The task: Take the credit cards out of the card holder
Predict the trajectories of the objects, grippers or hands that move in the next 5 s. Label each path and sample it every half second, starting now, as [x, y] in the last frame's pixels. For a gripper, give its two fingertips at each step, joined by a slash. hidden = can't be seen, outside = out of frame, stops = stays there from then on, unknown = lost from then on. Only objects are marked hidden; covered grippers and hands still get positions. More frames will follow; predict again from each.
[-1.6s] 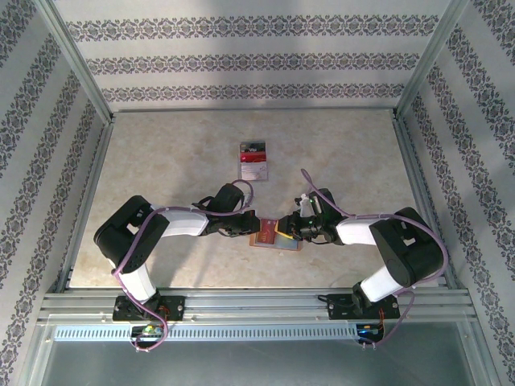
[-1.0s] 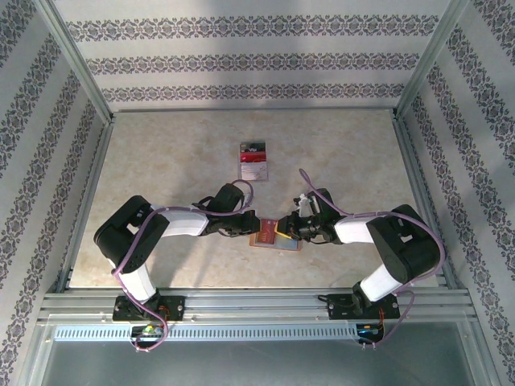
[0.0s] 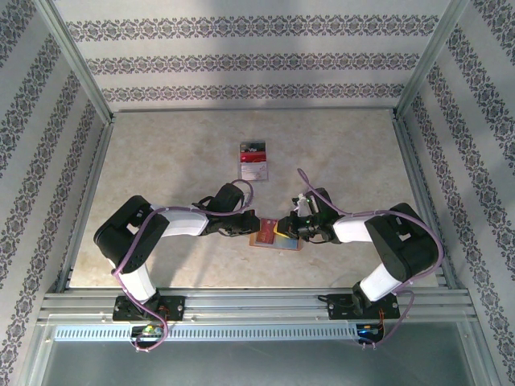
red credit card: [266, 232] [269, 232] [271, 232] [271, 232] [272, 232] [278, 224] [285, 214] [292, 203] [286, 190] [278, 193] [270, 199]
robot's left gripper: [259, 229]/[260, 229] [259, 229]/[259, 229] [259, 228]/[259, 228] [259, 228]/[259, 228] [259, 228]/[259, 228] [259, 228]/[259, 228] [255, 222]/[259, 221] [231, 185]/[242, 188] [216, 180]/[232, 200] [224, 176]/[235, 210] [240, 187]/[244, 216]
robot's right gripper: [275, 230]/[275, 230] [280, 232]/[280, 232] [278, 229]/[282, 233] [276, 230]/[280, 233] [278, 232]/[279, 232] [286, 230]/[286, 230] [298, 230]/[298, 230] [299, 203]/[299, 203] [292, 188]/[292, 188] [285, 191]/[285, 191] [276, 199]/[276, 199]

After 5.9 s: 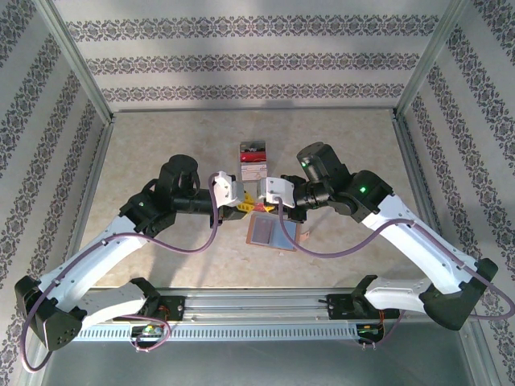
red credit card: [257, 207] [258, 210] [259, 207] [258, 207] [256, 200] [253, 183] [252, 171] [252, 164] [252, 158] stops
robot's left gripper: [254, 205]/[255, 208] [252, 209]/[252, 209] [251, 204]/[251, 205] [251, 205]/[251, 205] [235, 193]/[242, 218] [187, 197]/[206, 212] [174, 209]/[200, 220] stops
robot's right gripper: [265, 206]/[265, 206] [270, 215]/[271, 192] [264, 217]/[263, 201] [262, 207]/[262, 206] [264, 201]/[264, 201] [262, 182]/[262, 182] [255, 163]/[255, 163] [253, 155]/[253, 155] stops

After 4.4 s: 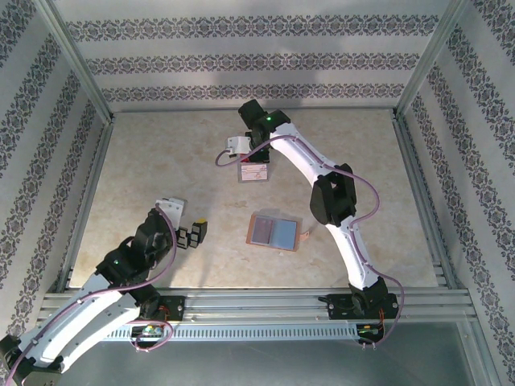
robot's left gripper: [173, 211]/[202, 220] [174, 211]/[203, 221] [174, 211]/[203, 221] [174, 211]/[203, 221] [175, 211]/[204, 221] [179, 209]/[208, 218] [202, 216]/[222, 220] [239, 230]/[247, 230] [252, 234]/[257, 234] stops
robot's right gripper: [254, 156]/[254, 156] [252, 154]/[252, 154] [253, 156]/[253, 156] [254, 156]/[254, 153] [253, 149]/[255, 142] [265, 149]/[273, 138] [297, 179]/[320, 170] [307, 217]/[326, 221] [305, 224]/[323, 230] [304, 226]/[321, 232] [299, 229]/[313, 234]

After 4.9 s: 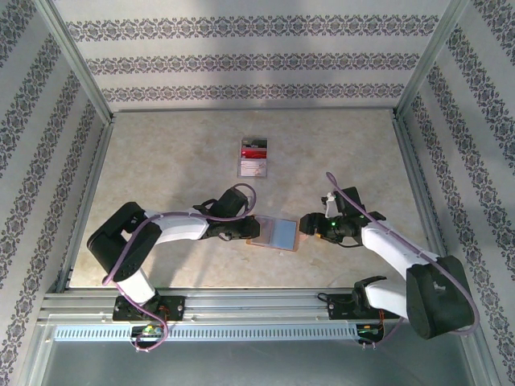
robot's left gripper: [255, 233]/[259, 233] [260, 233]/[263, 233] [269, 232]/[271, 232] [284, 234]/[286, 235] [299, 235]/[301, 235] [281, 216]/[282, 216] [249, 220]/[250, 220] [253, 229]/[253, 229] stops
robot's right gripper: [300, 228]/[315, 233] [298, 232]/[307, 236] [298, 233]/[304, 235] [298, 232]/[303, 234] [298, 232]/[304, 234] [302, 224]/[310, 227] [300, 214]/[307, 219] [280, 223]/[288, 227] [273, 227]/[279, 230] [269, 230]/[274, 232] [269, 229]/[274, 231]

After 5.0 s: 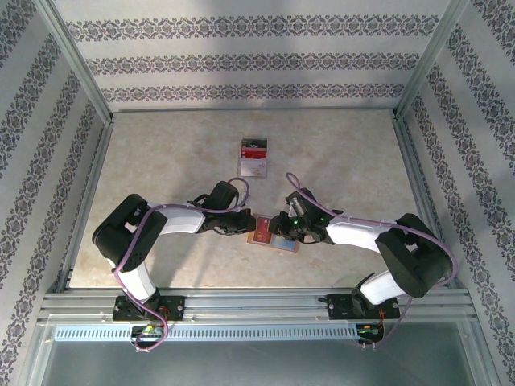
red credit card: [263, 230] [263, 230] [263, 230] [263, 230] [264, 230] [266, 231] [266, 232] [266, 232] [267, 232] [270, 230] [278, 227]
robot's right gripper: [269, 229]/[274, 232] [270, 230]/[273, 232] [268, 230]/[271, 232] [270, 231]/[270, 231] [272, 233]/[272, 233] [273, 234]/[274, 234] [274, 233]/[274, 234] [273, 234]/[275, 235] [271, 232]/[274, 235] [275, 234]/[275, 234] [281, 237]/[281, 237]

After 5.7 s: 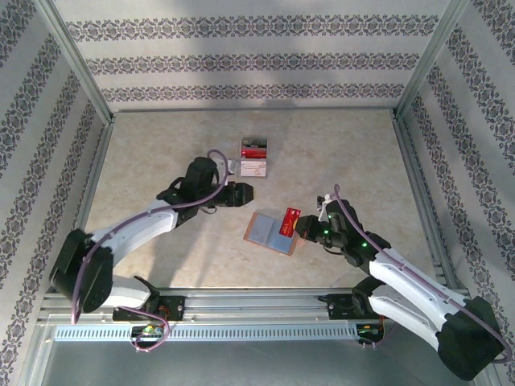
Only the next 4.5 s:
red credit card: [290, 222] [285, 196] [276, 189] [266, 207] [257, 211] [259, 211] [258, 206] [256, 189] [254, 174] [251, 163]
robot's left gripper: [247, 194]/[255, 194] [221, 186]/[235, 195] [228, 193]/[237, 215] [243, 193]/[247, 217] [256, 204]/[257, 213] [257, 209]/[257, 209] [258, 206]/[258, 207] [242, 195]/[248, 215] [207, 203]/[221, 220] [188, 204]/[211, 220]
robot's right gripper: [295, 224]/[295, 224] [291, 199]/[291, 199] [284, 191]/[284, 191] [275, 206]/[275, 206] [267, 210]/[267, 210] [265, 216]/[265, 204] [264, 209]/[264, 207] [265, 200]/[265, 200] [259, 174]/[259, 174] [255, 159]/[255, 159]

